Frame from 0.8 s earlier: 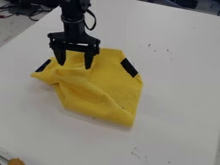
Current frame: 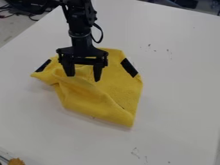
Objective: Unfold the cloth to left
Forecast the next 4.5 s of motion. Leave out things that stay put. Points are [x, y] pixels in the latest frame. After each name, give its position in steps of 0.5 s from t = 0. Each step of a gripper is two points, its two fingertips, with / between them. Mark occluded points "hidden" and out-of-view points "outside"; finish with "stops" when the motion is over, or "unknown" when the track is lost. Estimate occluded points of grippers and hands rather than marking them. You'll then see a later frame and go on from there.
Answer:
yellow cloth: [96, 84] [96, 85] [96, 85] [96, 87] [95, 89] [93, 92] [92, 101] [91, 104] stops
black robot gripper: [71, 76]/[97, 82] [77, 85]/[87, 89] [78, 84]/[84, 87] [74, 89]/[79, 91] [65, 106]/[71, 107] [63, 129]/[70, 129] [66, 145]/[74, 144] [65, 152]/[79, 148] [59, 147]/[87, 140] [58, 127]/[92, 124]

